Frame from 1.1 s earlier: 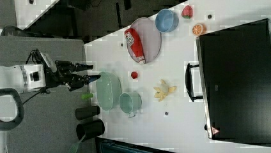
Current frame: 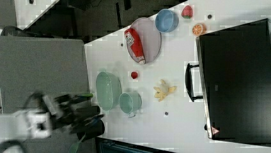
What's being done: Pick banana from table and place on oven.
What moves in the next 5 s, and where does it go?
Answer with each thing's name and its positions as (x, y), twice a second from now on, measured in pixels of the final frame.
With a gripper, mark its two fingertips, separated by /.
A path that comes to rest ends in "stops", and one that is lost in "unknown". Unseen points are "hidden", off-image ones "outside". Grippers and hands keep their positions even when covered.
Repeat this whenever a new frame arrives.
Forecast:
peeled toy banana: (164, 90) (164, 90) (164, 90) (164, 90) (164, 90) (145, 92) (117, 93) (96, 95) (120, 97) (153, 98) (200, 101)
black robot gripper: (91, 97)/(104, 115) (121, 88)/(133, 104) (148, 82)/(158, 96) (158, 83)/(167, 95) (162, 86)/(169, 92) (145, 87)/(152, 92) (117, 89)/(126, 94) (96, 90)/(105, 95) (122, 90)/(131, 97) (156, 92)/(164, 99) (205, 97)/(212, 102)

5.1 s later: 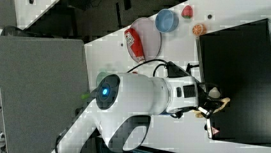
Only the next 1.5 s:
peeled toy banana: (211, 101) (211, 98) (211, 94) (210, 91)
black robot gripper: (217, 98)/(224, 103) (183, 89)/(193, 96) (149, 80)/(161, 90) (114, 71)/(130, 83)

